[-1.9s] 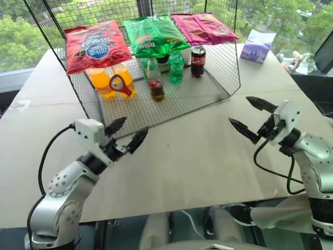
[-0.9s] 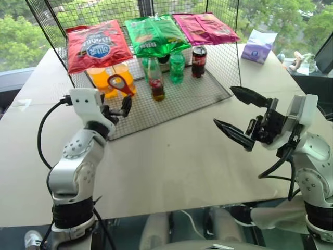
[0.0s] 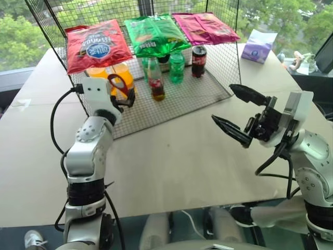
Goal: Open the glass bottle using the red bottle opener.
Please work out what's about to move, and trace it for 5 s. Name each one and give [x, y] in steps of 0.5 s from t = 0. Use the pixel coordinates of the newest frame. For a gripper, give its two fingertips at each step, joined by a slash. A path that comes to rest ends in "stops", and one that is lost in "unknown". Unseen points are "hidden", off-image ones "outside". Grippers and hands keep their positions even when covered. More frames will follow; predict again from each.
red bottle opener: [119, 84] [119, 84] [119, 84] [121, 85] [126, 88] [133, 92] [151, 103] [167, 111] [169, 112] [170, 116] [175, 117]
left gripper: [107, 87]/[133, 87] [106, 87]/[131, 88] [106, 88]/[127, 89] [115, 84]/[123, 85] [124, 86]/[127, 87] [133, 92]/[136, 93] [152, 105]/[155, 107] [169, 114]/[171, 116] [171, 115]/[174, 117] [173, 118]/[176, 120] [168, 115]/[174, 117]
right gripper: [229, 85]/[211, 115] [228, 86]/[211, 116] [228, 87]/[210, 117] [228, 87]/[210, 117] [227, 92]/[209, 120] [225, 101]/[208, 127] [205, 109]/[192, 129] [175, 109]/[168, 120] [179, 117]/[171, 125] [179, 122]/[172, 130] [180, 125]/[175, 130]

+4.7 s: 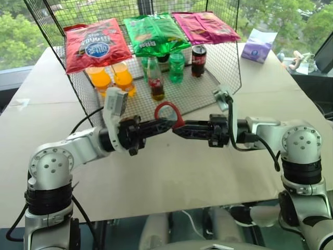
red bottle opener: [171, 118] [178, 116] [187, 112] [196, 108] [196, 108] [196, 107] [196, 107] [196, 107] [197, 107] [198, 108] [200, 108]
glass cola bottle: [156, 80] [155, 80] [156, 80] [156, 80] [158, 78] [164, 75] [169, 73] [164, 74] stops
left gripper: [174, 120]/[176, 122] [162, 109]/[171, 112] [147, 96]/[164, 100] [135, 85]/[156, 88] [146, 80]/[165, 82] [153, 74]/[171, 77] [155, 74]/[165, 77] [155, 76]/[173, 77] [156, 73]/[175, 74] [156, 71]/[173, 71] [156, 71]/[171, 71]
right gripper: [178, 123]/[172, 131] [184, 123]/[178, 128] [191, 118]/[186, 123] [198, 114]/[193, 118] [199, 114]/[194, 118] [199, 113]/[194, 117] [199, 113]/[194, 116] [199, 113]/[194, 117] [199, 113]/[194, 116] [201, 113]/[195, 116] [202, 114]/[196, 117]

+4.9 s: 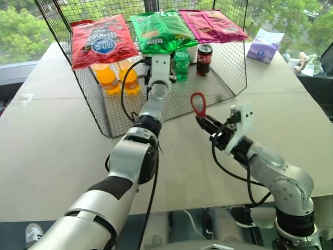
red bottle opener: [200, 108] [201, 107] [202, 107] [204, 107] [206, 110] [201, 115] [196, 116] [203, 109] [206, 100] [200, 103] [199, 101]
glass cola bottle: [163, 74] [164, 77] [166, 79] [171, 88] [176, 109] [175, 126] stops
red bottle cap: hidden hidden hidden [166, 61] [170, 83] [173, 103] [176, 107] stops
left gripper: [156, 70]/[171, 70] [158, 74]/[172, 77] [159, 79]/[172, 83] [166, 84]/[177, 92] [172, 99]/[181, 112] [171, 113]/[182, 130] [174, 113]/[186, 129] [175, 114]/[187, 127] stops
right gripper: [202, 114]/[196, 117] [203, 113]/[197, 116] [204, 113]/[198, 116] [206, 113]/[200, 116] [208, 116]/[202, 119] [204, 120]/[199, 124] [199, 122]/[194, 125] [206, 114]/[201, 118] [210, 102]/[206, 107] [205, 102]/[202, 108] [203, 100]/[201, 106]

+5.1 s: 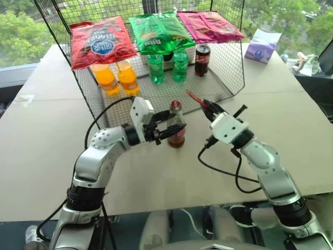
red bottle opener: [199, 101] [192, 105] [191, 106] [190, 107] [190, 109] [192, 108] [191, 107] [186, 107] [185, 105] stops
red bottle cap: [176, 104] [177, 103] [177, 103] [177, 102] [168, 110] [168, 111] [171, 109] [175, 104] stops
left gripper: [176, 113]/[187, 124] [177, 112]/[188, 123] [177, 112]/[188, 123] [177, 111]/[188, 122] [170, 116]/[183, 128] [170, 117]/[183, 128] [172, 115]/[185, 127] [175, 113]/[187, 124] stops
right gripper: [203, 99]/[201, 105] [197, 103]/[195, 109] [197, 104]/[195, 111] [197, 105]/[195, 112] [196, 106]/[194, 114] [197, 105]/[196, 112] [198, 104]/[196, 111] [193, 105]/[192, 112] [191, 102]/[189, 109] stops

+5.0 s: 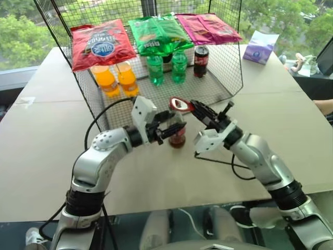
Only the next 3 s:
red bottle opener: [184, 105] [187, 104] [207, 95] [222, 109] [219, 134] stops
red bottle cap: [176, 104] [178, 104] [201, 93] [219, 106] [216, 131] hidden hidden
right gripper: [191, 100]/[190, 108] [193, 96]/[194, 104] [214, 93]/[211, 100] [228, 114]/[222, 117] [223, 136]/[215, 140] [225, 126]/[209, 134] [221, 117]/[204, 127]

